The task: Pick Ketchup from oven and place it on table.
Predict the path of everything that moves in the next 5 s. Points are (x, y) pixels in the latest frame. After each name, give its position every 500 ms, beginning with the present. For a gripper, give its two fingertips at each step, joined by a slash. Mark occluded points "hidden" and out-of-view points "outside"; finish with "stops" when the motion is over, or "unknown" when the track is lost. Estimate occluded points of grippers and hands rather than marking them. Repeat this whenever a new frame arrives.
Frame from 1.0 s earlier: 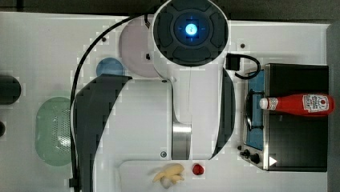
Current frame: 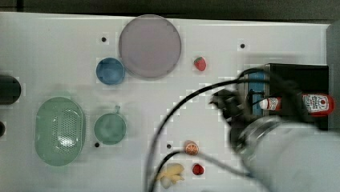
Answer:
red ketchup bottle: (300, 104) (300, 104) (300, 104) (300, 104) (301, 106) (303, 106) (301, 103) (291, 88) hidden hidden hidden
gripper: (240, 142)/(223, 104) (292, 142)/(290, 110) (329, 136)/(331, 105) (307, 117)/(309, 90) (305, 121)/(308, 95) (310, 120)/(313, 101) (313, 116)/(313, 96) (296, 99)/(290, 71) (206, 91)/(192, 68) (175, 112)/(162, 95) (182, 112)/(172, 97)

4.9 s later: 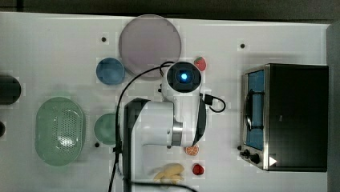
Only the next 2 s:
gripper: (180, 113)/(170, 98) (185, 119)/(174, 103) (184, 117)/(171, 98) (190, 85)/(172, 56) (194, 86)/(169, 48)

